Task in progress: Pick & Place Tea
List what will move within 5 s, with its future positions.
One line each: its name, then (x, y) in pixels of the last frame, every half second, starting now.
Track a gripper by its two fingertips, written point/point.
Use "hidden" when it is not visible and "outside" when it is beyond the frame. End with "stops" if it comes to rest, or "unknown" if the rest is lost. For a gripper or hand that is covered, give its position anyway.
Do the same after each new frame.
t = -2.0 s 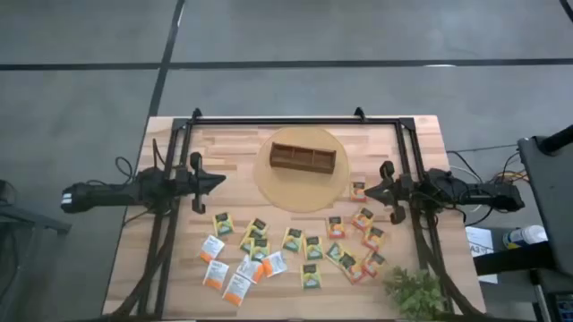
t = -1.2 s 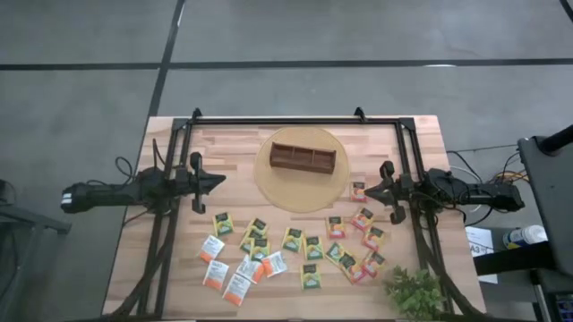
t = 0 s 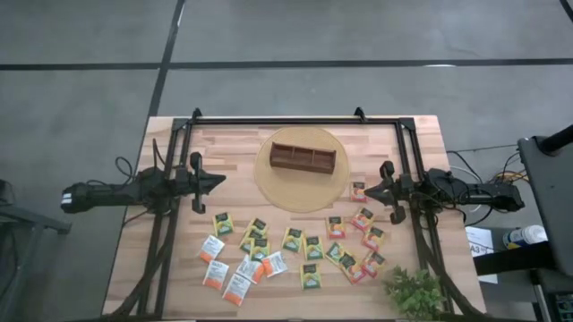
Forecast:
robot's right gripper: (365, 193)/(364, 192) (370, 188)/(370, 187) (388, 157)/(388, 156) (415, 140)/(414, 139) (440, 115)/(439, 114) (397, 116)/(397, 114) (359, 121)/(359, 120) (352, 134)/(352, 133) (364, 155)/(365, 152) (358, 163)/(359, 152) (357, 163)/(359, 150)

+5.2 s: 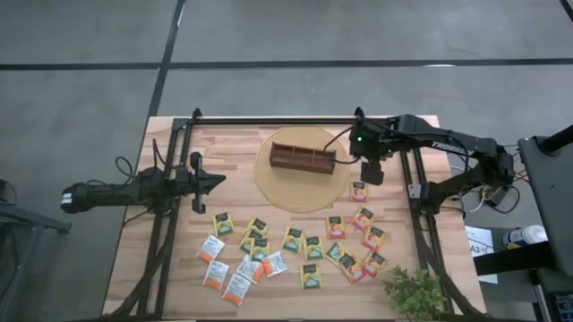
red and yellow tea bag: (358, 191) (358, 191) (358, 191) (358, 191) (358, 189) (359, 187) (359, 186) hidden hidden (325, 146) (325, 148)
robot's right gripper: (363, 167)/(364, 154) (359, 177)/(359, 165) (361, 188)/(360, 177) (355, 191)/(355, 181) (357, 189)/(357, 179) (357, 190)/(356, 179) (355, 184)/(355, 183) (356, 162)/(356, 161) (338, 137)/(338, 137) (329, 137)/(329, 137) (325, 144)/(325, 144)

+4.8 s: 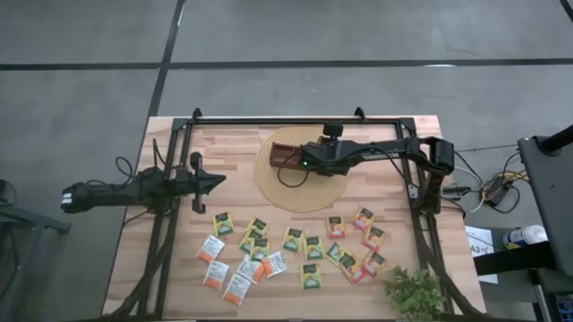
robot's right gripper: (325, 142)/(325, 142) (325, 145)/(325, 145) (325, 149)/(325, 146) (327, 146)/(328, 140) (341, 170)/(344, 163) (337, 211)/(337, 203) (334, 223)/(333, 212) (336, 226)/(334, 216) (336, 226)/(334, 215) (335, 224)/(334, 215) (335, 217)/(335, 217)

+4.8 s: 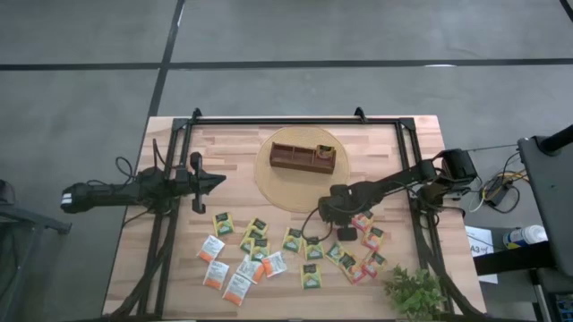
red and yellow tea bag: (338, 222) hidden hidden hidden (327, 156) hidden hidden hidden hidden hidden (324, 154)
robot's right gripper: (335, 219)/(334, 218) (329, 196)/(329, 196) (326, 153)/(326, 153) (325, 152)/(325, 152) (326, 154)/(326, 154) (325, 154)/(325, 154) (323, 154)/(323, 154) (323, 153)/(323, 152) (323, 155)/(324, 150) (325, 151)/(326, 144) (338, 187)/(339, 180)

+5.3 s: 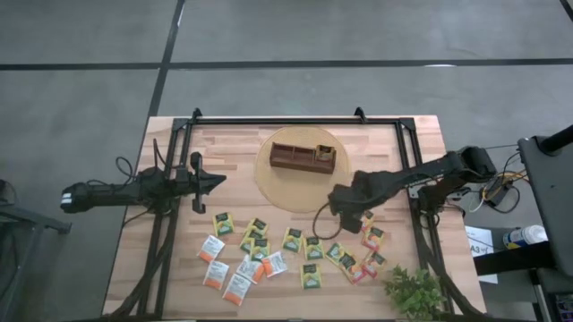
robot's right gripper: (349, 209)/(351, 201) (365, 220)/(369, 210) (364, 221)/(368, 212) (364, 217)/(369, 208) (365, 217)/(369, 208) (367, 212)/(367, 212) (354, 195)/(354, 195) (334, 165)/(334, 165) (329, 147)/(329, 147) stops

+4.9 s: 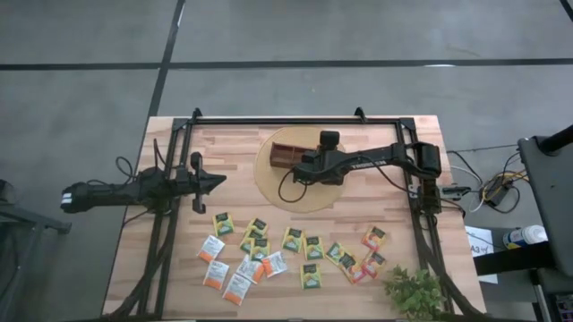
robot's right gripper: (327, 147)/(327, 147) (327, 147)/(327, 147) (324, 146)/(324, 146) (324, 147)/(324, 147) (324, 148)/(324, 146) (324, 149)/(324, 145) (326, 142)/(327, 139) (340, 160)/(342, 156) (349, 201)/(351, 193) (367, 222)/(371, 214) (373, 239)/(377, 229)

